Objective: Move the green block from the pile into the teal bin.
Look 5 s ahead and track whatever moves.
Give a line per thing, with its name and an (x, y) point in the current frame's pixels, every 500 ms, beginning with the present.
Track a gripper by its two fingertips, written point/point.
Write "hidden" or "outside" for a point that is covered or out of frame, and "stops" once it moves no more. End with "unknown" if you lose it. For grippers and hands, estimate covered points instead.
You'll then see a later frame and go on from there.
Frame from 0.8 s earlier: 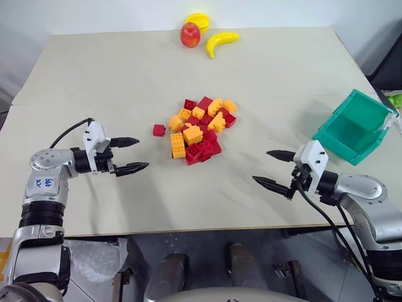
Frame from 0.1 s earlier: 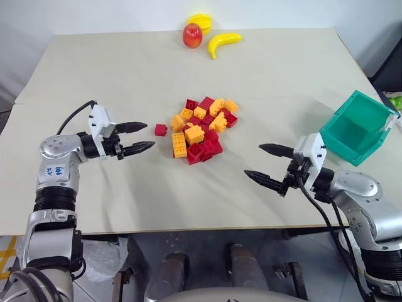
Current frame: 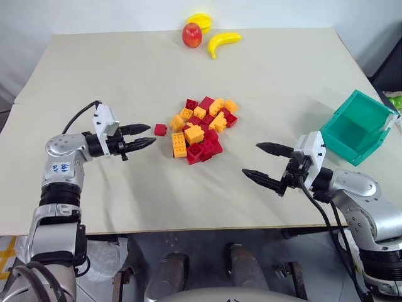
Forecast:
green block: hidden hidden (211, 150) (212, 152) (212, 152) (211, 152) (206, 152) (210, 147) (258, 138) hidden (347, 128)
long yellow brick: (179, 145) (186, 153) (190, 165) (188, 176) (188, 176) stops
square yellow block: (194, 134) (213, 147) (232, 160) (245, 168) (244, 169) (243, 168) (239, 168) (239, 168) (242, 168) stops
small red block: (211, 136) (228, 151) (246, 160) (255, 159) (255, 159) hidden hidden hidden hidden (252, 158) (252, 158)
small red block: (195, 152) (206, 163) (211, 173) (209, 179) stops
small red block: (207, 148) (215, 157) (221, 162) (223, 163) (222, 163) (222, 163) hidden hidden (224, 165) stops
small red block: (193, 159) (199, 161) (201, 163) (199, 162) (199, 162) (198, 162) (193, 162) (191, 159) stops
small red block: (216, 147) (223, 148) (227, 150) (226, 150) (226, 150) (225, 150) hidden hidden hidden (223, 149) (223, 149)
long red brick: hidden hidden (182, 149) (180, 148) (179, 147) (178, 147) stops
left gripper: (151, 127)/(156, 139) (185, 136)/(188, 142) (202, 139)/(203, 141) (169, 136)/(173, 145) (131, 135)/(142, 156) (139, 135)/(149, 158) (143, 140)/(151, 166) (148, 142)/(154, 170) (163, 139)/(168, 168) (184, 131)/(190, 159) (190, 122)/(198, 150)
right gripper: (256, 145)/(241, 170) (254, 147)/(238, 172) (252, 147)/(237, 172) (253, 146)/(238, 172) (254, 148)/(242, 174) (235, 147)/(223, 173) (209, 145)/(199, 167) (205, 139)/(196, 156) (250, 129)/(240, 145) (327, 121)/(319, 128) (346, 116)/(342, 119)

